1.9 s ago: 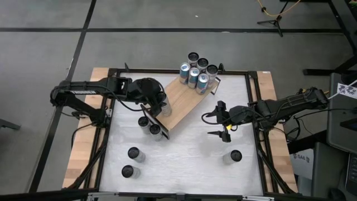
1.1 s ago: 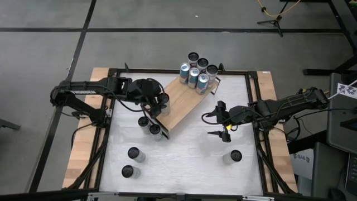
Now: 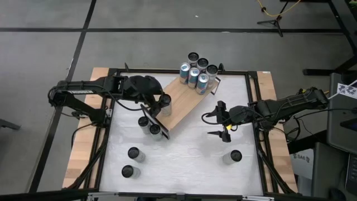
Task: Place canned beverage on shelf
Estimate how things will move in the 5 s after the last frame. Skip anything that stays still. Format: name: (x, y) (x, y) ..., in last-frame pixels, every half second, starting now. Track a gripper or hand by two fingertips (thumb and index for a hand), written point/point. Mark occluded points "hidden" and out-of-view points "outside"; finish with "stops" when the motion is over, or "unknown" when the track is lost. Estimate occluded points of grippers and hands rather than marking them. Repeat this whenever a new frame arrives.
silver can with black lid: (166, 105) (166, 105) (166, 105) (166, 105) (166, 105) (167, 105) (169, 100) (175, 87) (175, 82) (174, 78) (174, 78)
robot's left gripper: (165, 94)/(169, 104) (166, 93)/(169, 104) (166, 93)/(168, 105) (167, 92)/(169, 105) (165, 94)/(167, 106) (168, 96)/(170, 108) (169, 92)/(172, 101) (172, 76)/(177, 84) (174, 70)/(178, 77) (172, 69)/(177, 76) (171, 69)/(177, 77)

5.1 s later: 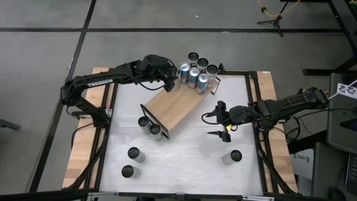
robot's left gripper: (171, 69)/(177, 77) (171, 69)/(177, 77) (171, 69)/(177, 77) (173, 70)/(179, 77) (172, 69)/(178, 75) (170, 69)/(177, 74) (171, 69)/(178, 76) (171, 69)/(178, 76) (170, 69)/(179, 75) (169, 68)/(179, 75) (161, 61)/(171, 70)

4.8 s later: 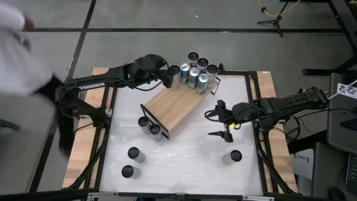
robot's left gripper: (166, 63)/(176, 71) (158, 74)/(165, 86) (161, 94)/(165, 109) (162, 99)/(165, 114) stops
robot's right gripper: (208, 133)/(205, 118) (223, 148)/(215, 134) (235, 163)/(226, 148) (241, 166)/(233, 151) (238, 165)/(232, 150) (238, 163)/(233, 148) (238, 166)/(234, 151) (237, 167)/(233, 151) (237, 167)/(233, 151) (238, 165)/(231, 151) (238, 163)/(230, 150)

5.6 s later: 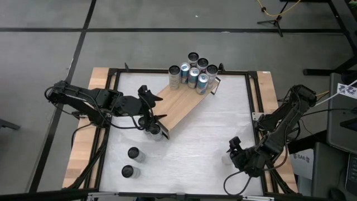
silver can with black lid: (231, 157) (231, 158) (223, 154) (203, 127) (194, 104) (193, 97) stops
robot's left gripper: (163, 100)/(167, 115) (163, 100)/(167, 115) (163, 100)/(167, 115) (163, 100)/(167, 115) (163, 99)/(167, 114) (168, 94)/(174, 108) (174, 89)/(181, 101) (182, 92)/(187, 105) (186, 95)/(190, 108) (188, 96)/(191, 107) (188, 97)/(191, 106)
robot's right gripper: (235, 166)/(227, 153) (234, 165)/(228, 154) (222, 158)/(219, 149) (203, 134)/(202, 124) (198, 104)/(198, 94) (192, 100)/(192, 91) (190, 100)/(191, 90) (190, 102)/(190, 92) stops

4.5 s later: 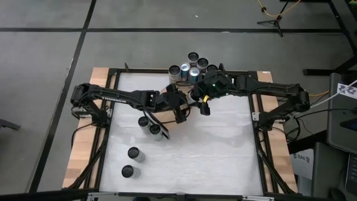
silver can with black lid: (194, 95) (194, 95) (194, 93) (195, 90) (181, 91) (178, 92) (179, 94) stops
robot's left gripper: (188, 96)/(191, 107) (188, 97)/(191, 106) (188, 95)/(191, 104) (190, 89)/(194, 98) (178, 88)/(182, 96) (178, 90)/(181, 98) (179, 91)/(182, 99) (180, 91)/(183, 101) (180, 91)/(183, 101) (178, 89)/(181, 100) (174, 90)/(177, 101)
robot's right gripper: (189, 104)/(188, 94) (189, 104)/(188, 94) (189, 105)/(189, 91) (197, 96)/(198, 80) (201, 97)/(201, 81) (196, 98)/(196, 82) (188, 100)/(188, 84) (188, 99)/(188, 84) (188, 99)/(188, 84) (186, 98)/(186, 83) (180, 99)/(181, 84)

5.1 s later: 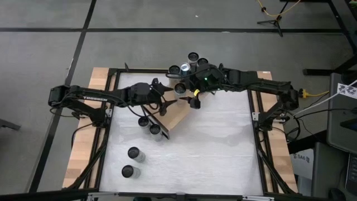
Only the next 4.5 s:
silver can with black lid: (180, 94) (181, 91) (181, 91) (181, 88) (182, 87) stops
hand on the left: outside outside outside outside outside outside outside (40, 42)/(49, 40) (23, 137)/(32, 132) outside
robot's right gripper: (180, 98)/(181, 83) (180, 96)/(181, 81) (181, 91)/(184, 76) (182, 87)/(186, 72) (183, 83)/(189, 69) (181, 91)/(184, 76) (180, 87)/(184, 73) (181, 82)/(187, 68) stops

